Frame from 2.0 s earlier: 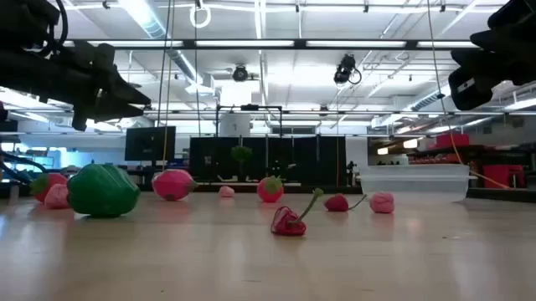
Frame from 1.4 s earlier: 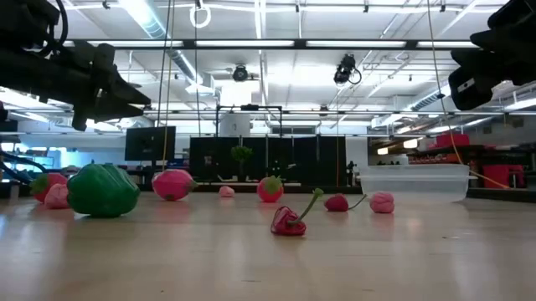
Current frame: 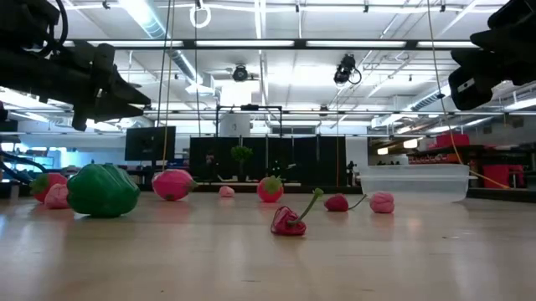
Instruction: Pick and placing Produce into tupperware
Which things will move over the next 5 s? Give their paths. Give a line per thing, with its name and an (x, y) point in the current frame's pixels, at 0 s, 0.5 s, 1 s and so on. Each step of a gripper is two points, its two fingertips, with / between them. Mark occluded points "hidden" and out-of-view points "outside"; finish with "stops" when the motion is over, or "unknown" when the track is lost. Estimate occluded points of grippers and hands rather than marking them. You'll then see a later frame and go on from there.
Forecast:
robot's left gripper: (143, 112)/(150, 101) (143, 112)/(150, 101) (143, 111)/(151, 100) (145, 103)/(152, 88) (145, 102)/(152, 89) (145, 102)/(152, 91) (145, 100)/(152, 92) (145, 99)/(152, 91) (145, 99)/(152, 91) (146, 93)/(153, 83) (146, 98)/(152, 89)
robot's right gripper: (472, 41)/(453, 56) (472, 41)/(453, 56) (472, 41)/(453, 56) (472, 41)/(453, 56) (462, 44)/(446, 57) (459, 42)/(443, 50) outside outside (430, 5)/(425, 13) (360, 29)/(361, 31) outside

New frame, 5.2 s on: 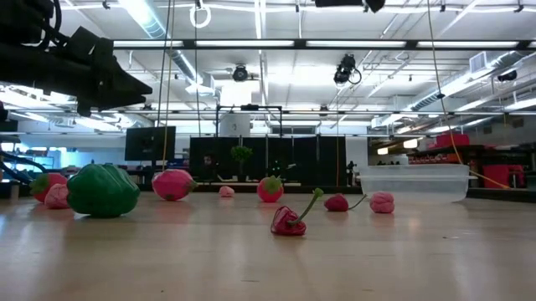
red toy strawberry: (270, 189) (270, 189) (270, 189) (270, 189) (270, 189) (270, 189) (270, 189) (270, 189) (269, 190) (283, 180) (321, 157)
robot's left gripper: (146, 98)/(152, 90) (146, 98)/(152, 90) (146, 99)/(152, 91) (146, 99)/(152, 91) (146, 100)/(152, 92) (143, 110)/(150, 104) stops
robot's right gripper: (312, 1)/(317, 7) (311, 43)/(320, 49) (309, 61)/(320, 66) (301, 58)/(308, 69) (287, 89)/(286, 98) (287, 154)/(283, 145) (285, 181)/(281, 166) (275, 189)/(273, 174) (274, 189)/(274, 178) (274, 186)/(275, 180) (280, 169)/(280, 169)

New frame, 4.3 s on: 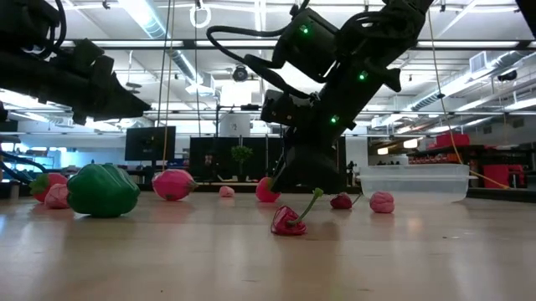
red toy strawberry: (268, 190) (306, 166) (343, 143) (375, 128) (380, 151) (386, 174) (389, 187) stops
robot's left gripper: (143, 113)/(149, 107) (143, 113)/(149, 107) (143, 113)/(149, 107) (143, 113)/(149, 107) (143, 113)/(149, 106) (143, 113)/(149, 106) (143, 113)/(149, 106) (150, 107)/(152, 99) (152, 17)/(152, 4) (190, 69)/(192, 67) (198, 137)/(194, 135)
robot's right gripper: (274, 188)/(275, 179) (276, 181)/(276, 181) (302, 113)/(302, 113) (397, 121)/(397, 121) (417, 163)/(417, 163) (401, 176)/(403, 174) (354, 133)/(360, 131) (292, 92)/(298, 96) (293, 94)/(298, 97) (293, 96)/(299, 99) (295, 99)/(301, 101)

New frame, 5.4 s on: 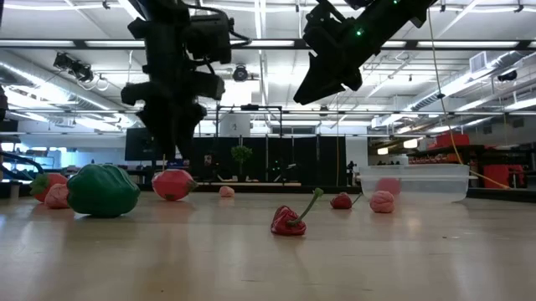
large pink toy radish: (173, 185) (172, 185) (170, 185) (216, 147) (341, 57) (388, 97) (409, 132) (414, 162) (418, 186) stops
robot's left gripper: (189, 160)/(174, 161) (181, 186)/(165, 188) (178, 192)/(168, 195) (224, 163)/(217, 163) (345, 47)/(353, 37) (395, 99)/(408, 92) (401, 140)/(417, 132) (394, 150)/(411, 143) (329, 95)/(336, 89) (237, 114)/(240, 110) (234, 173)/(236, 174)
robot's right gripper: (296, 99)/(301, 102) (297, 101)/(303, 104) (306, 105)/(310, 107) (376, 64)/(382, 68) (397, 45)/(402, 48) (417, 47)/(424, 48) (422, 62)/(428, 64) (421, 61)/(427, 63) (417, 64)/(424, 66) (416, 73)/(421, 75) (416, 74)/(422, 75)

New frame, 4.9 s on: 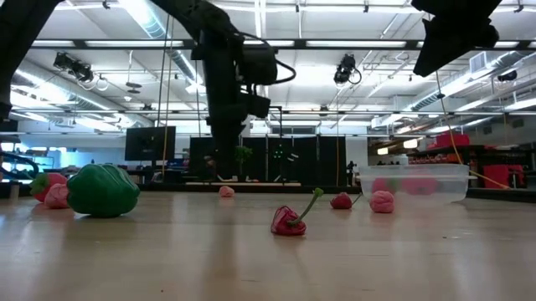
red toy strawberry: (384, 187) (384, 187) (384, 187) (384, 187) (384, 187) (384, 187) (384, 187) (384, 187) (377, 187) (364, 186) (363, 186)
large pink toy radish: (418, 186) (418, 186) (418, 186) (418, 186) (418, 186) (418, 186) (418, 186) (418, 186) (415, 183) (405, 178) (381, 184)
small pale pink toy fruit: (226, 191) (226, 191) (226, 191) (226, 191) (226, 191) (227, 191) (271, 165) (349, 126) (374, 139) (388, 172) (413, 193)
clear plastic tupperware: (414, 183) (414, 183) (414, 183) (414, 183) (414, 183) (414, 183) (414, 183) (414, 183) (410, 182) (403, 180) (406, 183)
robot's left gripper: (234, 168)/(236, 168) (230, 174)/(235, 177) (231, 176)/(237, 178) (229, 177)/(236, 178) (229, 179)/(236, 181) (225, 191)/(231, 194) (249, 187)/(250, 188) (357, 94)/(358, 93) (390, 134)/(391, 133) (392, 168)/(399, 167) (391, 157)/(406, 156)

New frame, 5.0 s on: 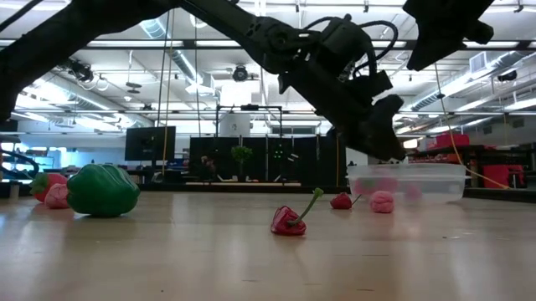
small pale pink toy fruit: (413, 193) (387, 193) (362, 192) (356, 193) stops
small red pepper with stem: (342, 201) (339, 201) (336, 201) (336, 201) (336, 201) (336, 201) (336, 201) (337, 201) (315, 153) (349, 111) (380, 133)
robot's left gripper: (391, 157)/(406, 156) (377, 178)/(388, 179) (360, 161)/(369, 161) (304, 147)/(308, 145) (307, 171)/(310, 170) (323, 192)/(337, 198) (338, 201)/(358, 204) (341, 202)/(351, 203) (294, 171)/(296, 172) (388, 92)/(392, 92) (382, 141)/(387, 140)
robot's right gripper: (409, 69)/(415, 70) (409, 69)/(416, 70) (409, 69)/(415, 70) (410, 69)/(416, 70) (411, 65)/(417, 67) (410, 64)/(416, 66) (411, 65)/(415, 66) (412, 66)/(415, 66) (421, 69)/(425, 69) stops

